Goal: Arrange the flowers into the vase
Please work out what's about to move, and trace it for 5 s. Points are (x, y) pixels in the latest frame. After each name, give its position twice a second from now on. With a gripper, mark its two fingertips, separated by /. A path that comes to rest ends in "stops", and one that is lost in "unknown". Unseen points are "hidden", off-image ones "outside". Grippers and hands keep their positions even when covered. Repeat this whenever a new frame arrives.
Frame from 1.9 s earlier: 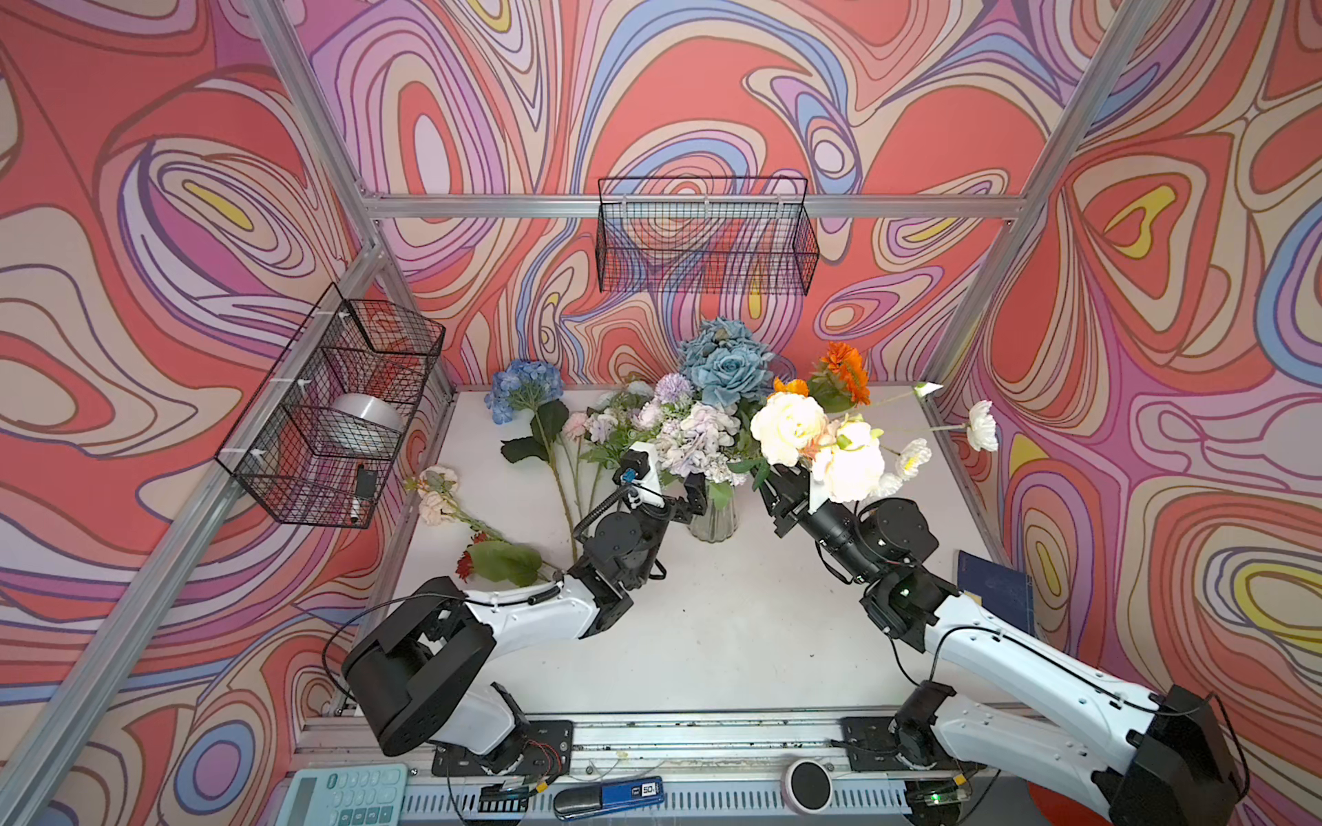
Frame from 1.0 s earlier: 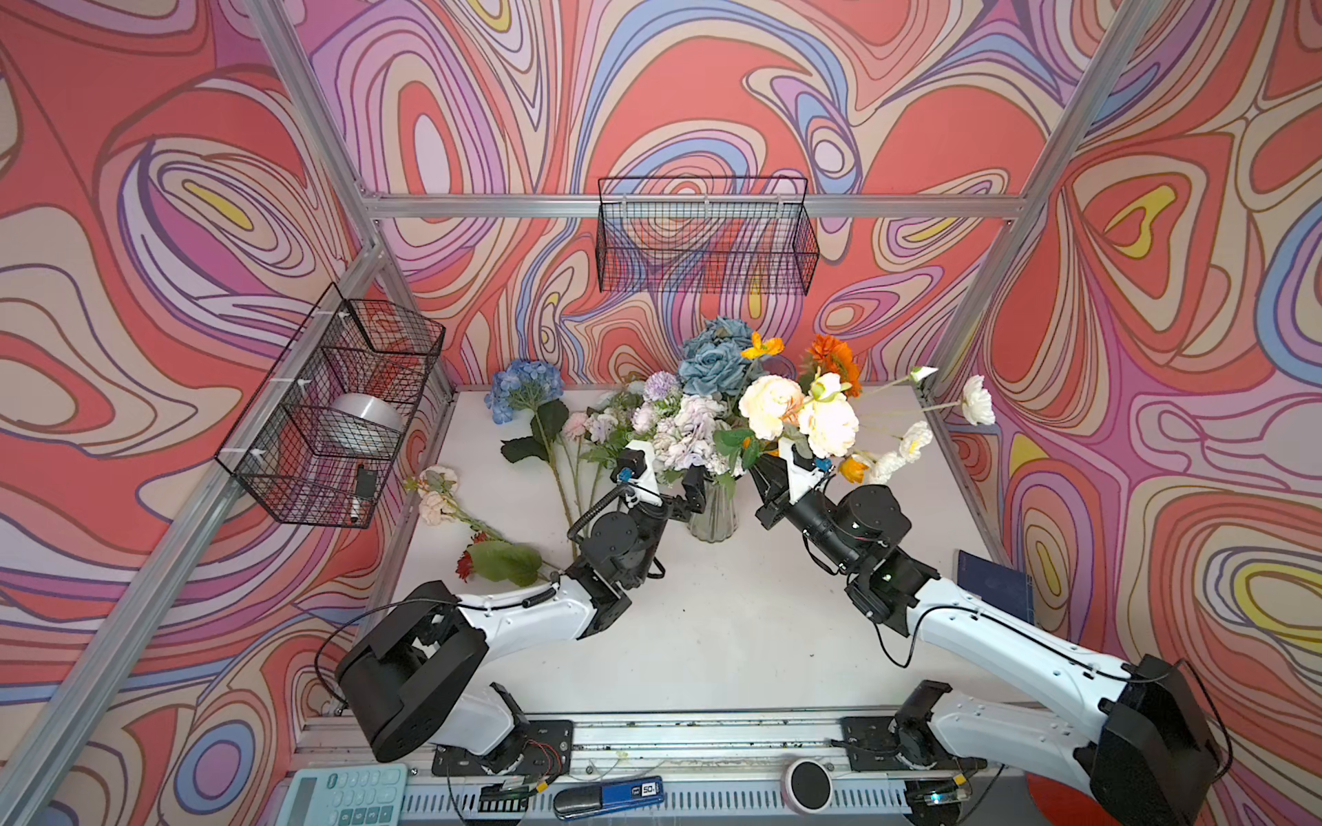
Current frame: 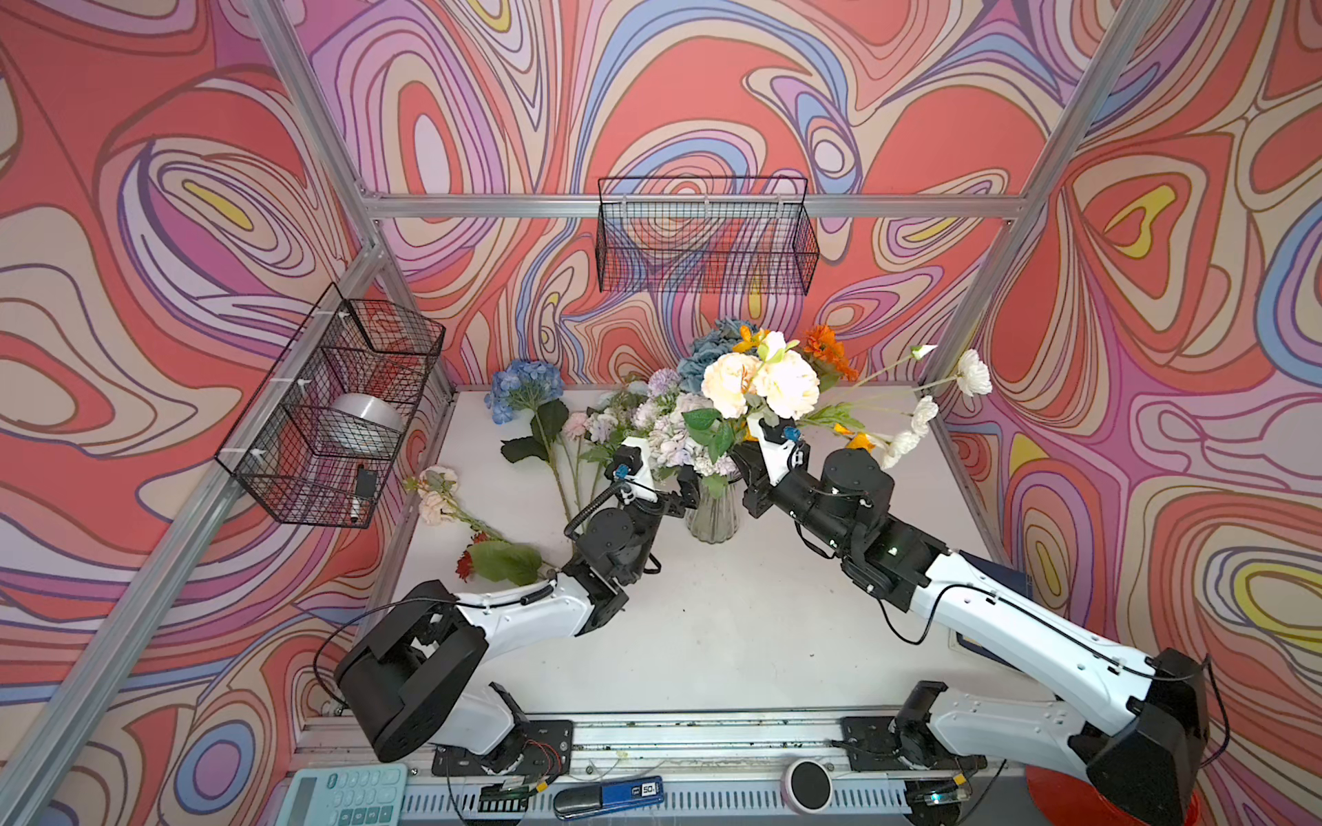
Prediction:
cream peony stem: (752, 407) (738, 433) (737, 453) (720, 443) (729, 422) (721, 430) (715, 448) (701, 464) (708, 475) stops
mixed orange, teal and white bouquet: (789, 407) (794, 425) stops
robot's left gripper: (645, 441)/(696, 449) (636, 435)/(688, 443) (632, 436)/(684, 444) (629, 440)/(680, 448) (628, 441)/(680, 450) (625, 440)/(677, 448) (623, 439)/(675, 447) (624, 440)/(676, 448) (624, 441)/(679, 451) (617, 496)/(669, 510) (600, 509)/(653, 513)
robot's right gripper: (724, 444)/(727, 442) (710, 458)/(723, 448) (723, 464)/(742, 449) (707, 457)/(717, 449) (714, 452)/(718, 449) (713, 467)/(717, 464) (714, 473)/(718, 470) (715, 488)/(737, 475) (716, 485)/(736, 470) (717, 529)/(745, 504) (717, 557)/(757, 534)

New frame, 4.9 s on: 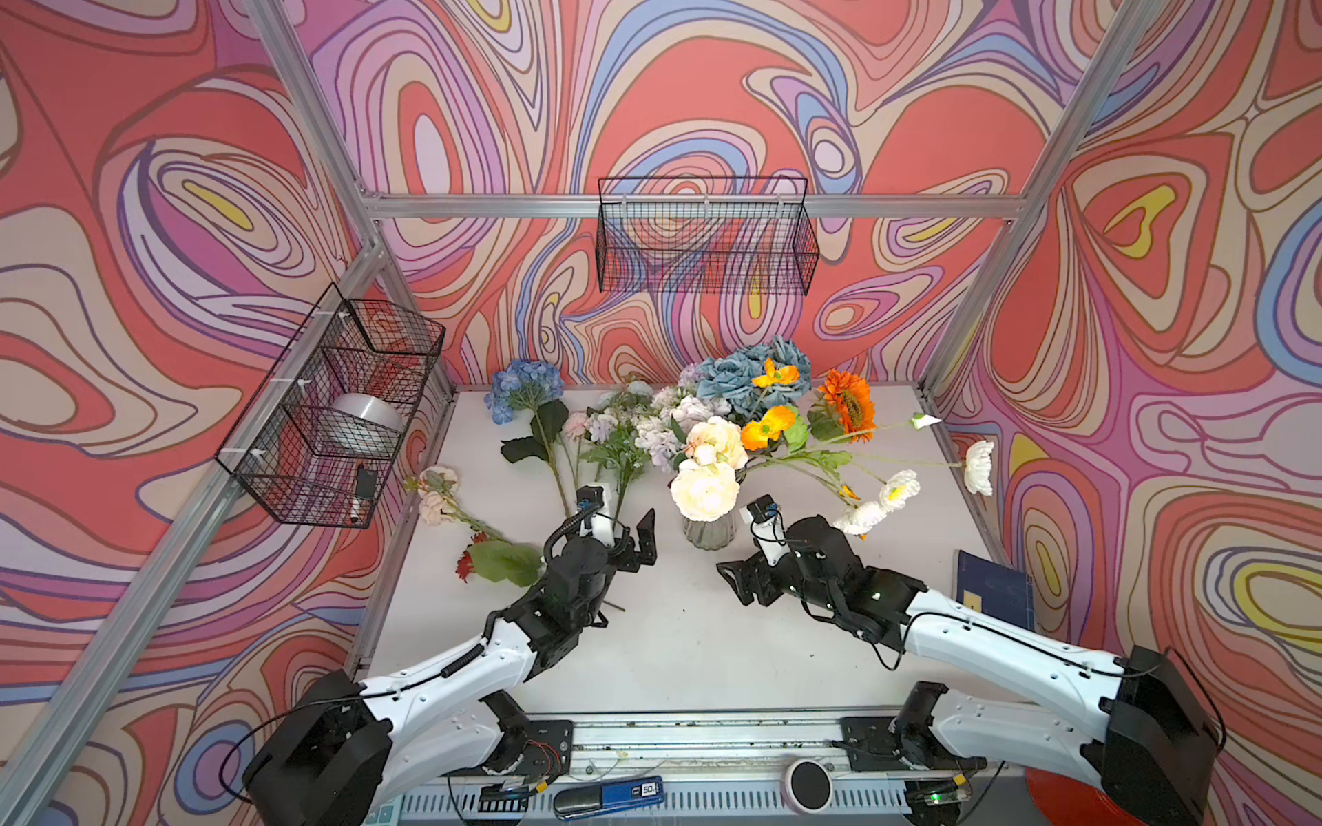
cream peony stem: (706, 477) (706, 477) (705, 474) (730, 470) (800, 448) (873, 412) (850, 377) stops
clear glass vase: (708, 512) (708, 512) (708, 511) (733, 511) (796, 500) (860, 478) (847, 439) stops
mixed orange, teal and white bouquet: (795, 434) (795, 435) (795, 436) (828, 444) (907, 445) (988, 432) (962, 385) (949, 378) stops
robot's left gripper: (600, 506)/(652, 511) (601, 508)/(653, 510) (595, 507)/(647, 508) (588, 509)/(641, 508) (587, 511)/(640, 510) (583, 511)/(636, 508) (570, 510)/(624, 506) (569, 508)/(622, 502) (528, 500)/(574, 479) (531, 514)/(575, 492) (517, 539)/(562, 514)
robot's right gripper: (718, 566)/(754, 542) (699, 518)/(745, 496) (694, 483)/(742, 469) (712, 475)/(743, 468) (810, 471)/(845, 473) (860, 435)/(894, 444) (843, 392)/(883, 401) (838, 401)/(886, 411) (820, 425)/(867, 433) (744, 415)/(788, 415) (733, 376)/(778, 374)

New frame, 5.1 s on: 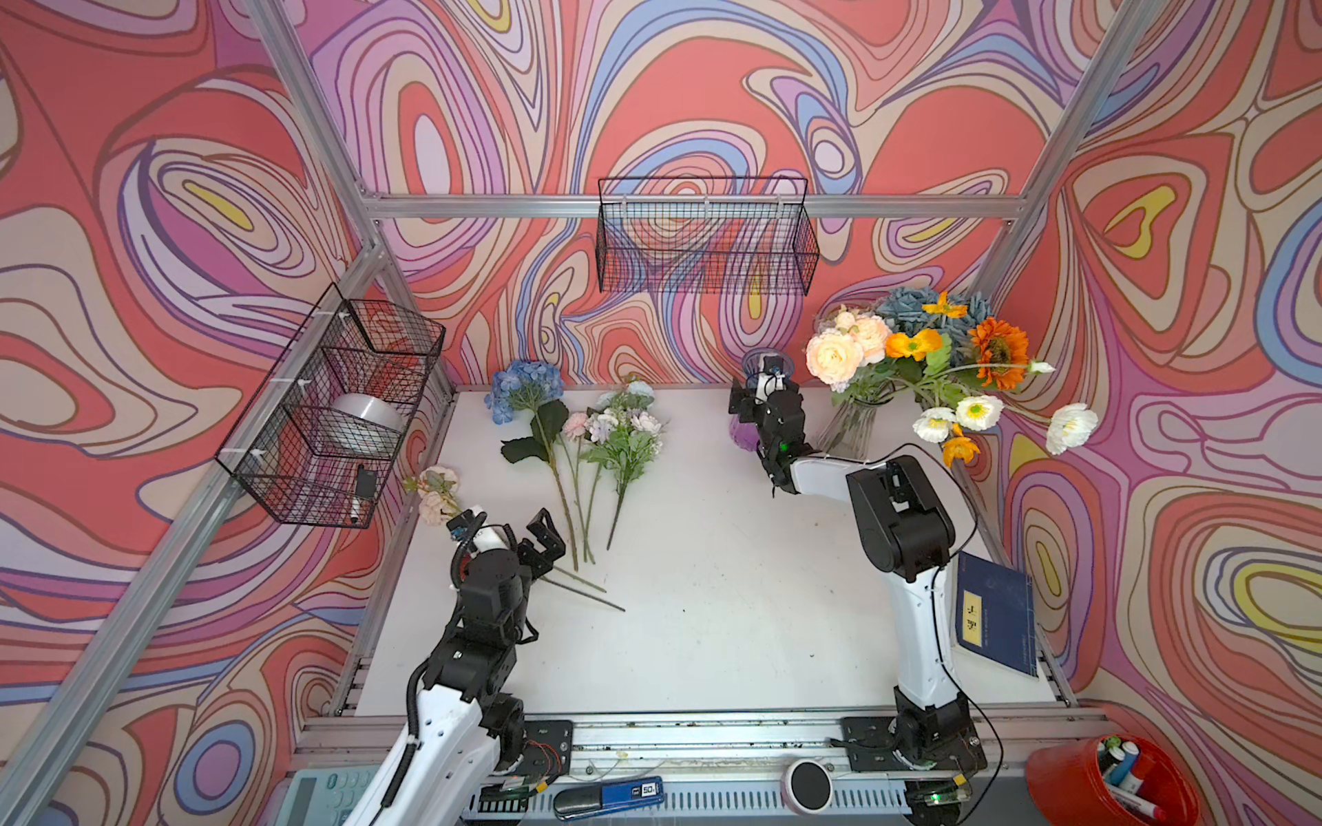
blue-purple glass vase: (756, 401) (741, 439) (726, 478) (713, 502) stops
blue hydrangea stem: (535, 438) (535, 438) (535, 438) (535, 438) (535, 438) (535, 438) (535, 438) (537, 438) (538, 413) (545, 357) (642, 326)
robot's left gripper: (499, 539)/(544, 511) (473, 548)/(518, 514) (494, 537)/(539, 510) (512, 533)/(556, 510) (515, 529)/(559, 507) (537, 496)/(566, 484) (550, 505)/(569, 499) (564, 504)/(566, 503) (552, 477)/(555, 476) (591, 457)/(594, 456) (661, 458)/(664, 459)
robot's right gripper: (735, 377)/(776, 376) (742, 385)/(773, 383) (717, 453)/(750, 444) (683, 497)/(725, 477) (690, 511)/(734, 487) (716, 540)/(762, 517) (762, 523)/(811, 515) (768, 507)/(817, 502) (772, 479)/(824, 473) (727, 422)/(768, 411) (688, 406)/(709, 398)

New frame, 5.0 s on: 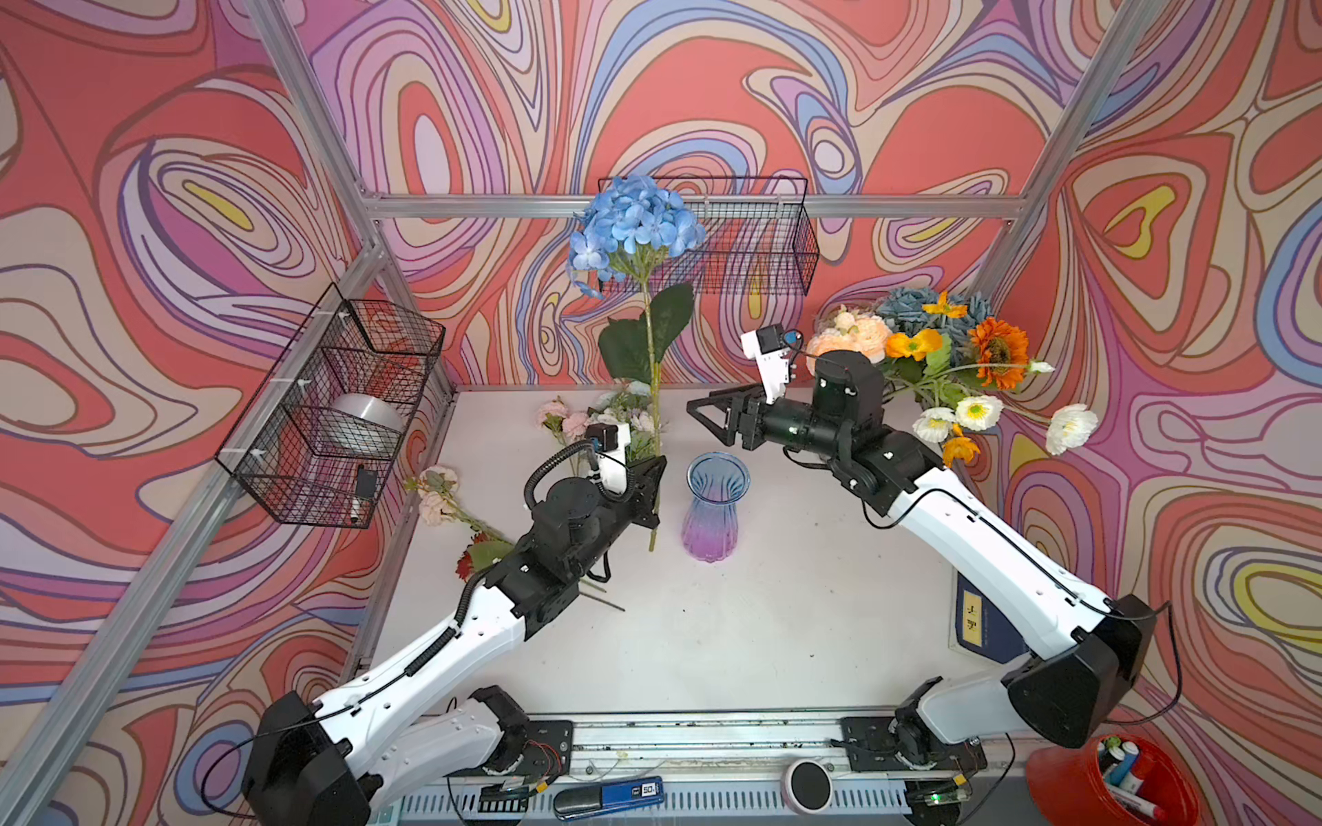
blue hydrangea stem: (642, 326) (692, 322) (687, 339) (740, 286) (742, 299) (699, 378) (698, 396) (729, 395) stops
robot's left gripper: (661, 458)/(664, 459) (690, 464)/(693, 466) (667, 452)/(707, 473) (571, 483)/(621, 476) (544, 518)/(588, 497) (519, 506)/(566, 484) (508, 513)/(556, 488) (531, 504)/(575, 485) (557, 494)/(582, 485) (572, 508)/(581, 505) (572, 502)/(575, 501)
robot's right gripper: (688, 406)/(709, 398) (681, 413)/(686, 410) (682, 419)/(685, 418) (724, 374)/(728, 373) (742, 375)/(747, 373) (706, 452)/(710, 450) (701, 468)/(722, 457) (720, 465)/(769, 447) (732, 480)/(782, 463) stops

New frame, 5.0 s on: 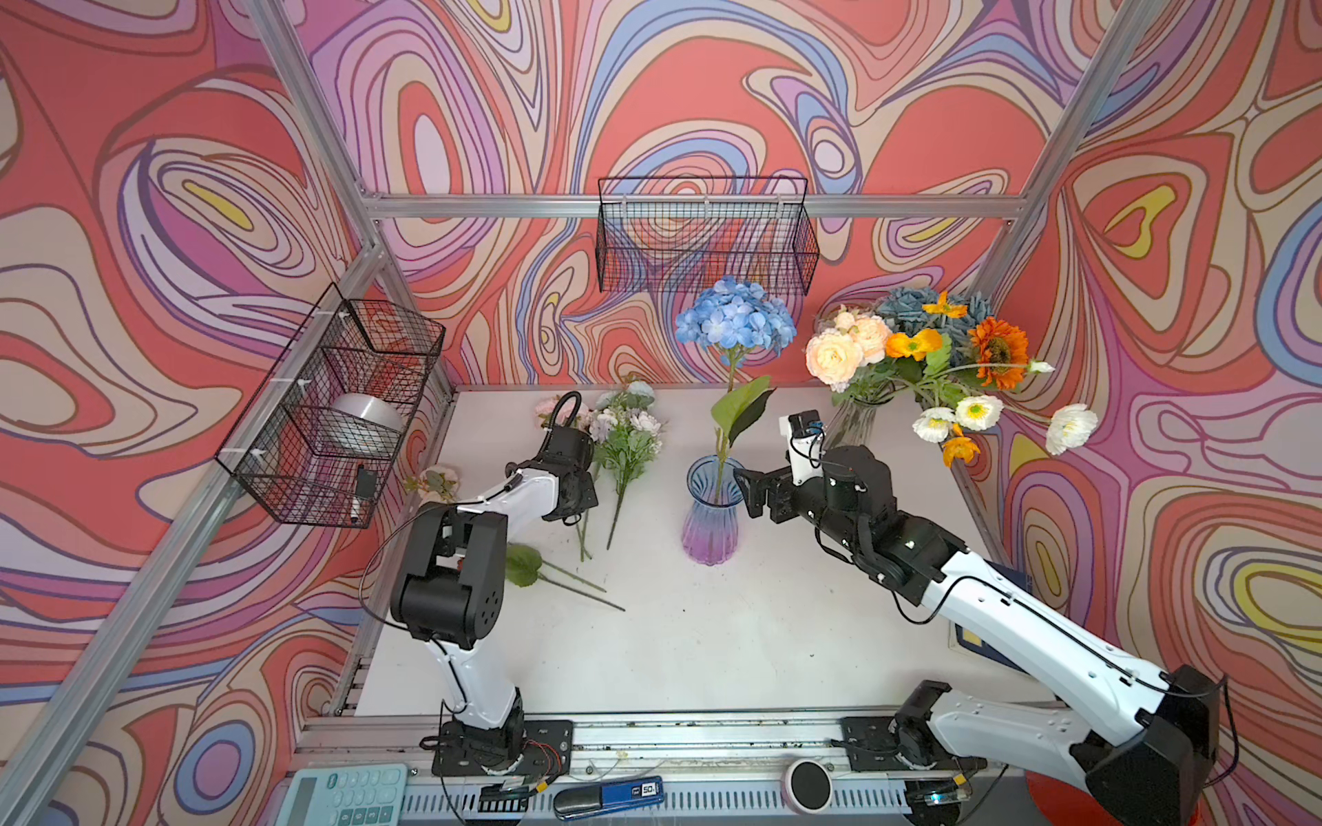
pink peony stem: (570, 463) (547, 409) (595, 376) (641, 373) (655, 378) (682, 366) (710, 344) (704, 360) (695, 407) (691, 432) (678, 446)
robot's left gripper: (572, 502)/(575, 501) (568, 470)/(570, 469) (624, 460)/(626, 460) (653, 472)/(655, 473) (664, 479)/(666, 480) (631, 473)/(667, 482) (551, 523)/(593, 499) (552, 529)/(592, 503) (544, 522)/(587, 497) (531, 532)/(575, 503) (535, 499)/(580, 482)
robot's right gripper: (735, 472)/(785, 455) (710, 452)/(743, 433) (656, 446)/(674, 430) (637, 450)/(649, 440) (641, 446)/(645, 443) (662, 441)/(665, 439) (696, 403)/(700, 400) (692, 411)/(696, 407) (698, 453)/(702, 450) (698, 470)/(712, 460) (711, 473)/(737, 454)

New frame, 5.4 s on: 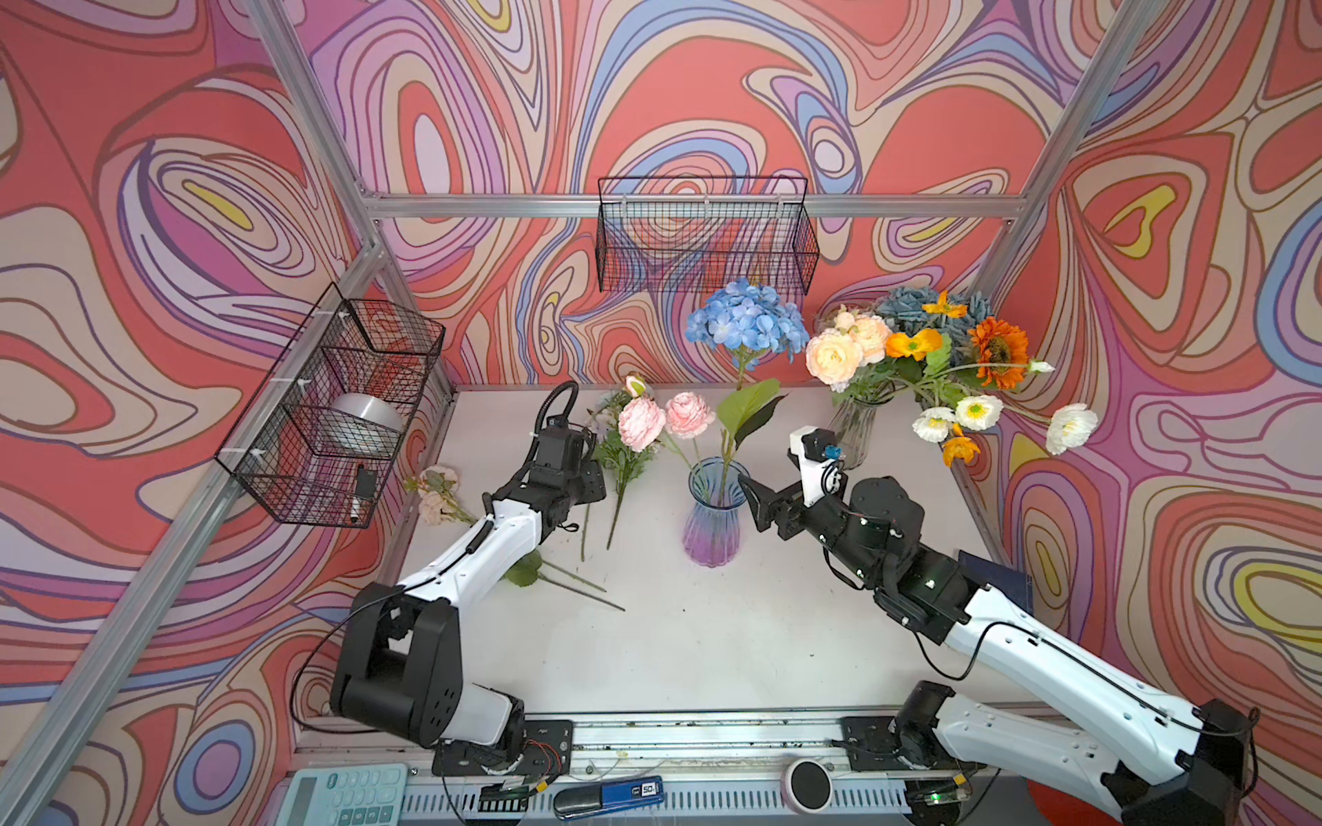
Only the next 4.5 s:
pale blue peony stem: (614, 448) (614, 448) (609, 447) (596, 454) (580, 463) (554, 426) (533, 347) (659, 347) (731, 357) (749, 365)
lilac flower bunch with green foliage: (622, 456) (622, 456) (619, 457) (616, 466) (624, 481) (634, 487) stops
robot's left gripper: (564, 479)/(598, 474) (579, 490)/(599, 489) (581, 493)/(593, 492) (586, 493)/(588, 493) (572, 508)/(574, 508) (567, 497)/(570, 496) (583, 452)/(585, 451) (665, 469)/(667, 470) (702, 483)/(705, 484) (701, 477)/(718, 491)
robot's right gripper: (740, 478)/(787, 453) (747, 488)/(801, 474) (756, 479)/(811, 469) (766, 472)/(823, 464) (762, 468)/(819, 459) (753, 466)/(809, 454) (735, 461)/(786, 439) (699, 435)/(730, 407) (690, 458)/(701, 447) (696, 458)/(698, 456)

